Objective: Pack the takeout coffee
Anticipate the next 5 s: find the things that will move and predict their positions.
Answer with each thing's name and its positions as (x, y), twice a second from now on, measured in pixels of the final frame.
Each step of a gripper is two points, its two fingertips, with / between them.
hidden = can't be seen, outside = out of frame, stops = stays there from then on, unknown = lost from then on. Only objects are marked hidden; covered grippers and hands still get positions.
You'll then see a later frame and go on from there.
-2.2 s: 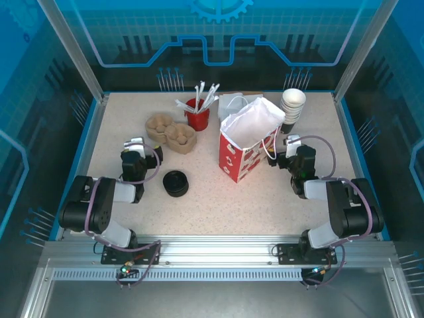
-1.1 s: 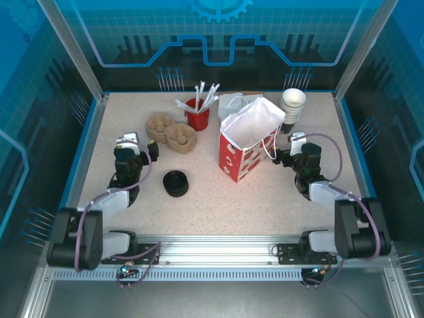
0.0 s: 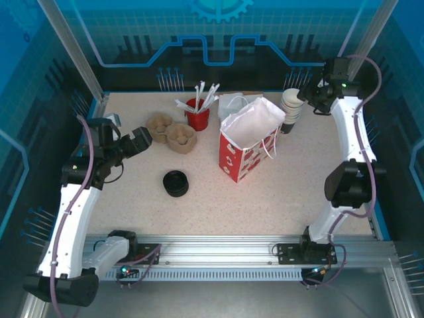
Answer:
green paper cup: (292, 103) (292, 103) (292, 103) (292, 101) (299, 99) (303, 133) (269, 190) (235, 202) (216, 197) (207, 193) (207, 193)
robot's left gripper: (123, 146)/(146, 135) (125, 150)/(148, 139) (125, 150)/(148, 139) (125, 150)/(148, 139) (124, 150)/(147, 139) (138, 169)/(159, 159) (151, 185)/(171, 176) (155, 189)/(172, 181) (156, 189)/(168, 184) (160, 186)/(168, 183) (163, 186)/(168, 185)
robot's right gripper: (302, 96)/(315, 103) (299, 97)/(307, 101) (303, 100)/(306, 102) (304, 99)/(304, 99) (317, 81)/(317, 81) (321, 135)/(321, 135) (284, 187)/(284, 187) (249, 196)/(249, 196) (227, 190)/(227, 190) (220, 187)/(220, 187) (219, 187)/(222, 187)

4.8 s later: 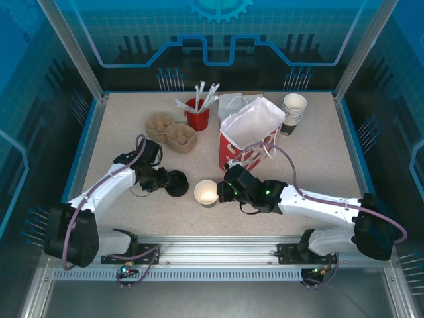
black plastic lid: (175, 181) (176, 179) (180, 172) (194, 176) (205, 179) (209, 179) (212, 179) (215, 179) (236, 179) (270, 195) (265, 199)
robot's left gripper: (162, 187)/(168, 184) (164, 184)/(167, 183) (167, 176)/(170, 175) (182, 178)/(185, 178) (194, 179)/(197, 179) (198, 179)/(201, 179) (201, 178)/(204, 178) (202, 178)/(205, 178) (209, 176)/(222, 185) (233, 182)/(238, 202) (246, 193)/(243, 211)
robot's right gripper: (220, 187)/(220, 187) (218, 187)/(226, 186) (216, 178)/(227, 177) (207, 179)/(220, 176) (211, 180)/(224, 177) (224, 175)/(226, 175) (225, 176)/(232, 175) (226, 176)/(229, 176) (248, 177)/(249, 177) (279, 199)/(279, 199) (273, 205)/(273, 205)

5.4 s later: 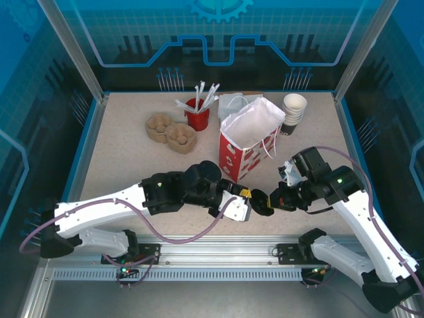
black plastic lid: (261, 202) (261, 203) (260, 203) (259, 203) (259, 202) (247, 195) (219, 188) (209, 188) stops
robot's left gripper: (250, 197)/(246, 210) (253, 199)/(249, 210) (253, 201)/(249, 209) (251, 200)/(248, 206) (250, 201)/(249, 203) (243, 196)/(243, 197) (210, 188)/(210, 189) (200, 187)/(201, 187) (198, 184)/(198, 184) (196, 188)/(197, 187) (196, 190)/(198, 189)
robot's right gripper: (270, 205)/(270, 205) (269, 206)/(269, 206) (268, 206)/(268, 206) (268, 206)/(268, 206) (269, 203)/(271, 203) (275, 189)/(282, 191) (261, 185)/(266, 186) (240, 195)/(243, 195) (229, 195)/(234, 195) (224, 192)/(230, 193) (221, 192)/(229, 193)

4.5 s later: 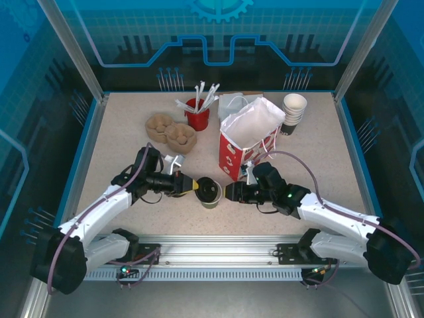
robot's right gripper: (224, 192)/(230, 193) (221, 192)/(229, 193) (217, 192)/(227, 194) (214, 191)/(226, 192) (213, 190)/(225, 191) (214, 190)/(226, 191) (215, 190)/(227, 190) stops

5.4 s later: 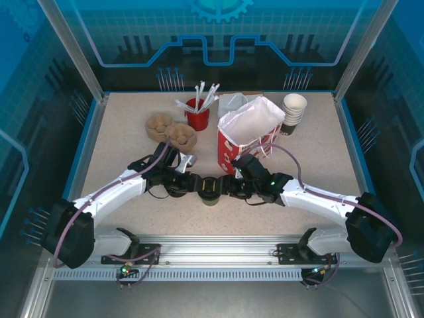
brown cardboard cup carrier: (171, 132) (171, 132) (171, 132) (171, 132) (171, 132) (171, 132) (171, 132) (173, 131) (170, 115) (156, 96) (189, 119)
robot's left gripper: (197, 188)/(204, 188) (196, 186)/(204, 186) (190, 175)/(201, 175) (177, 146)/(189, 144) (165, 132)/(177, 128) (164, 136)/(174, 132) (166, 139)/(174, 136) (170, 138)/(172, 138) (168, 123)/(168, 123) (156, 111)/(157, 111) (186, 132)/(187, 132)
robot's right gripper: (215, 187)/(225, 190) (216, 187)/(227, 189) (217, 183)/(229, 184) (241, 178)/(252, 177) (266, 183)/(276, 185) (269, 189)/(280, 192) (269, 191)/(279, 193) (269, 191)/(279, 194) (271, 191)/(280, 194) (273, 182)/(280, 182) (270, 167)/(276, 164)

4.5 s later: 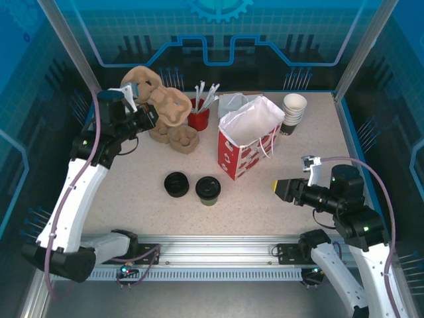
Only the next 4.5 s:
brown cardboard cup carrier: (156, 96) (189, 119) (222, 141) (227, 146) (230, 147) (236, 146) (238, 150) (231, 158) (229, 162) (230, 162)
robot's left gripper: (156, 111)/(156, 111) (186, 132)/(186, 132) (209, 152)/(210, 152) (215, 157)/(215, 157) (216, 158)/(217, 158) (207, 152)/(214, 162) (202, 151)/(209, 165) (217, 150)/(223, 170) (227, 153)/(231, 174) (228, 155)/(231, 169)
robot's right gripper: (273, 182)/(280, 182) (270, 167)/(276, 164) (258, 166)/(263, 163) (247, 167)/(253, 164) (247, 165)/(247, 165) (256, 163)/(256, 163) (255, 167)/(255, 167) (247, 173)/(247, 173) (244, 176)/(244, 176) (245, 176)/(245, 176)

